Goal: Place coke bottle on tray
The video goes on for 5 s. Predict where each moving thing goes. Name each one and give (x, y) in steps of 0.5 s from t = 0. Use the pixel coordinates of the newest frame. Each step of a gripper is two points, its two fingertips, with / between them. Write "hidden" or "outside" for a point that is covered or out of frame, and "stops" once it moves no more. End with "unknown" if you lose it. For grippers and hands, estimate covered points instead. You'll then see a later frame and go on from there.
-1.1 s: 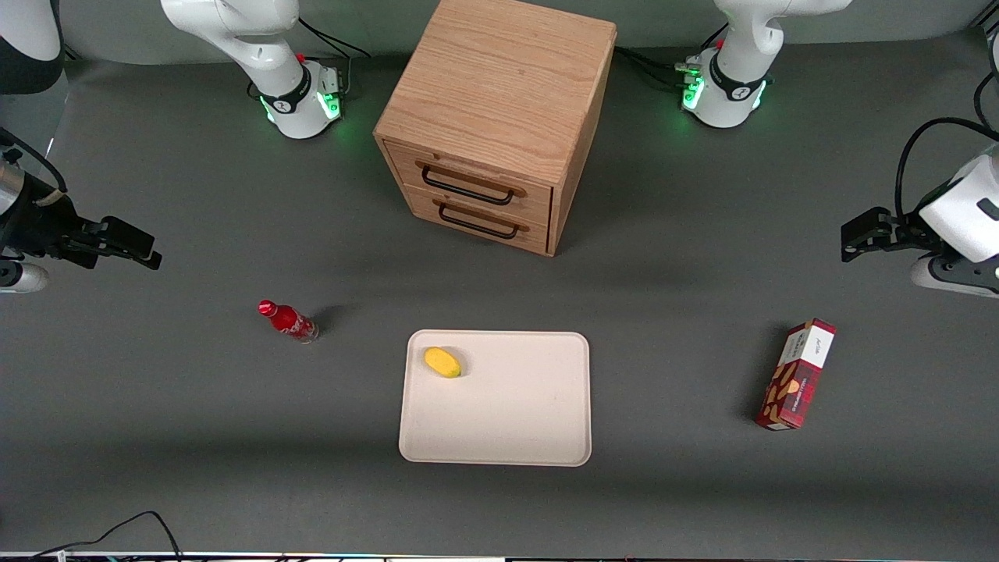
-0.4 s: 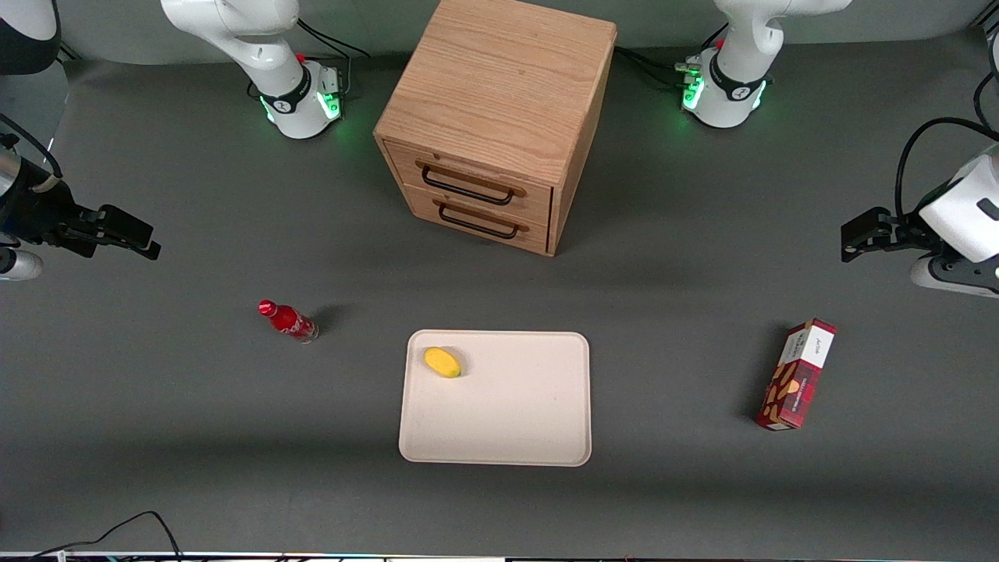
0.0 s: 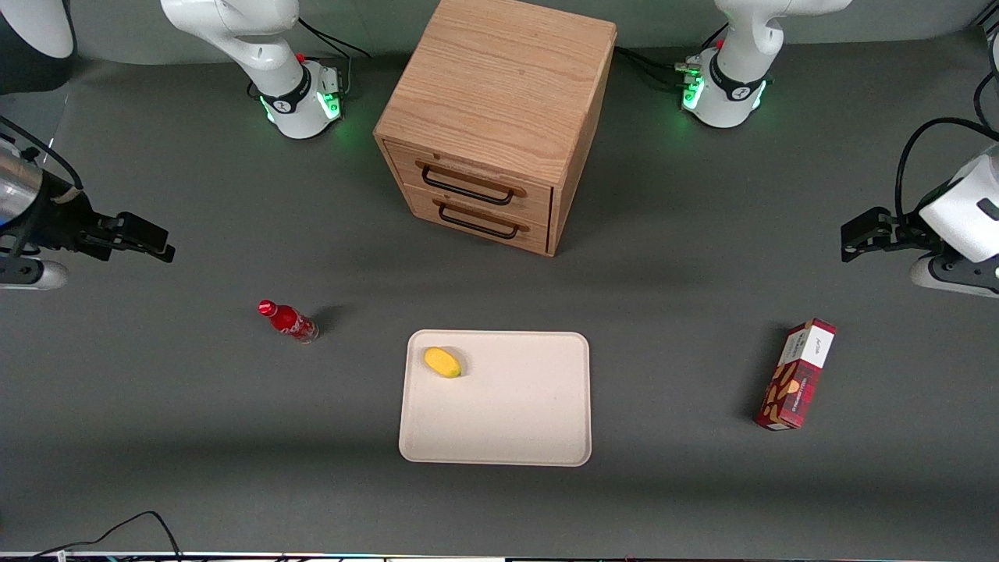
red coke bottle: (289, 322) (289, 322) (289, 322) (289, 322) (289, 322) (283, 318) (217, 265) (196, 248) (309, 337) (389, 400) (419, 422)
gripper: (113, 255)/(171, 257) (169, 287)/(221, 286) (224, 311)/(269, 310) (248, 313)/(292, 308) (261, 314)/(287, 311) (259, 311)/(275, 309) (163, 242)/(183, 240) (147, 231)/(168, 229) (287, 329)/(306, 324) (366, 416)/(384, 412) (401, 419)/(417, 415)

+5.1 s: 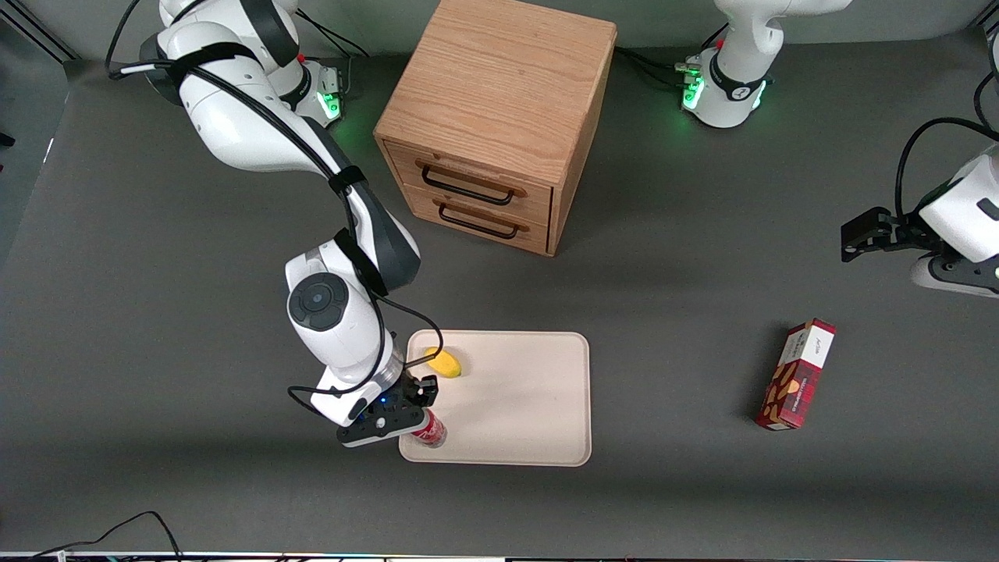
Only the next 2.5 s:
gripper: (404, 417)/(421, 413) (402, 418)/(419, 414) (380, 420)/(427, 410) (305, 372)/(361, 364) (191, 295)/(251, 292) (125, 247)/(186, 244)

